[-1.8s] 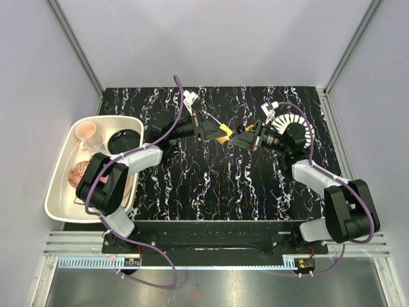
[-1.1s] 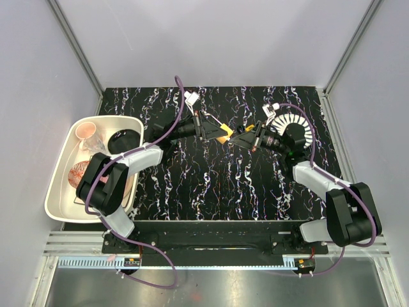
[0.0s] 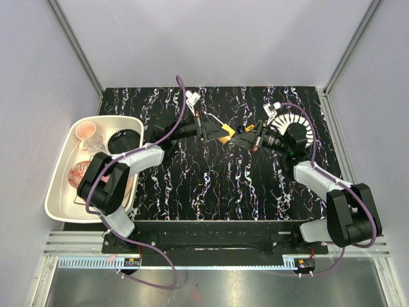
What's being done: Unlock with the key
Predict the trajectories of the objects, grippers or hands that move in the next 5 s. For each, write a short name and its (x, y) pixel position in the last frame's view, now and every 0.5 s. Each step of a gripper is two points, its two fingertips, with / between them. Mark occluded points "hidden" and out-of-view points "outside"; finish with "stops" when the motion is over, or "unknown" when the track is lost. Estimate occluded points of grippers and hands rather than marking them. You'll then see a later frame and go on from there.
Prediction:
brass padlock with long shackle: (220, 128) (220, 128) (221, 129) (221, 129) (221, 130) (222, 132) (225, 137) (231, 154) (232, 156) (234, 159) (235, 159)
small silver key: (231, 140) (231, 140) (231, 141) (231, 141) (231, 143) (232, 146) (235, 154) (236, 173) (237, 175) stops
robot's left gripper: (230, 133)/(230, 133) (230, 134)/(231, 134) (230, 133)/(231, 134) (230, 133)/(230, 135) (231, 135)/(230, 137) (232, 137)/(231, 139) (236, 141)/(236, 144) (239, 162)/(238, 164) (241, 165)/(241, 167) stops
robot's right gripper: (231, 140)/(231, 140) (231, 141)/(231, 141) (231, 141)/(231, 141) (231, 141)/(231, 141) (231, 142)/(231, 142) (230, 145)/(230, 145) (236, 147)/(236, 146) (244, 127)/(247, 122) (237, 136)/(239, 131) (234, 145)/(235, 140) (231, 147)/(231, 147)

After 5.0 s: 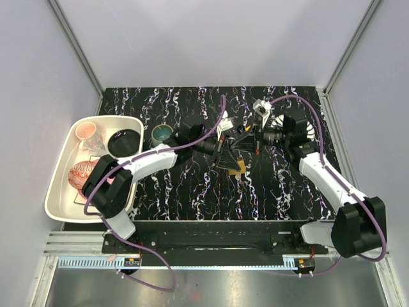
brass padlock with long shackle: (235, 159) (237, 158) (236, 158) (235, 158) (234, 163) (233, 165) (228, 162) (212, 151) (203, 141) hidden hidden
small silver key: (238, 177) (239, 175) (238, 175) (238, 176) (237, 179) (236, 180) (231, 176) (215, 162) (205, 152) hidden hidden
robot's left gripper: (242, 167)/(242, 169) (244, 162)/(243, 168) (237, 151)/(237, 160) (233, 143)/(234, 153) (233, 143)/(234, 153) (236, 150)/(236, 152) (234, 151)/(234, 152) (220, 141)/(220, 142) (208, 117)/(208, 118) (201, 106)/(201, 107) (209, 110)/(209, 111)
robot's right gripper: (231, 147)/(231, 147) (234, 146)/(234, 146) (238, 143)/(238, 143) (239, 147)/(239, 147) (236, 153)/(236, 153) (235, 154)/(235, 154) (235, 154)/(239, 146) (244, 141)/(258, 125) (254, 142)/(272, 126) (257, 143)/(275, 128) (258, 143)/(276, 128)

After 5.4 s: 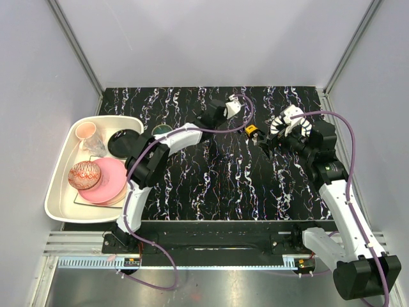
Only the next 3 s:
robot's left gripper: (212, 116)/(213, 116) (212, 127)/(213, 128) (211, 132)/(215, 136) (206, 130)/(218, 145) (184, 109)/(203, 122) (136, 103)/(161, 111) (116, 106)/(143, 111)
robot's right gripper: (259, 142)/(276, 128) (258, 142)/(276, 128) (258, 142)/(276, 128) (258, 142)/(276, 128) (268, 132)/(290, 122) (297, 116)/(326, 117) (304, 111)/(334, 112)

